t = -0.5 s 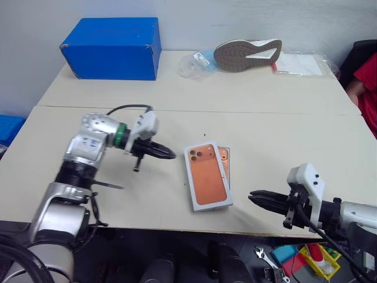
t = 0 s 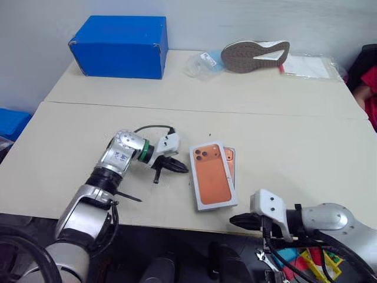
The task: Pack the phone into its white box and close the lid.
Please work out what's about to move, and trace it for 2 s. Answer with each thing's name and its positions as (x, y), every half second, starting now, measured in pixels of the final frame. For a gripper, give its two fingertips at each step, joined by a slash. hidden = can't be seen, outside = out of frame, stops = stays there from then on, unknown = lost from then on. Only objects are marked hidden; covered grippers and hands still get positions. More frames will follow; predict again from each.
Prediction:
white box lid with orange phone picture: (213, 175) (221, 170) (218, 171) (216, 171) (215, 172)
left gripper: (188, 172)/(188, 170) (204, 158)/(204, 156) (194, 160)/(194, 158) (185, 162)/(185, 160) (155, 164)/(156, 148)
right gripper: (230, 221)/(230, 219) (218, 208)/(219, 206) (217, 196)/(218, 194) (217, 186)/(217, 185) (286, 200)/(291, 178)

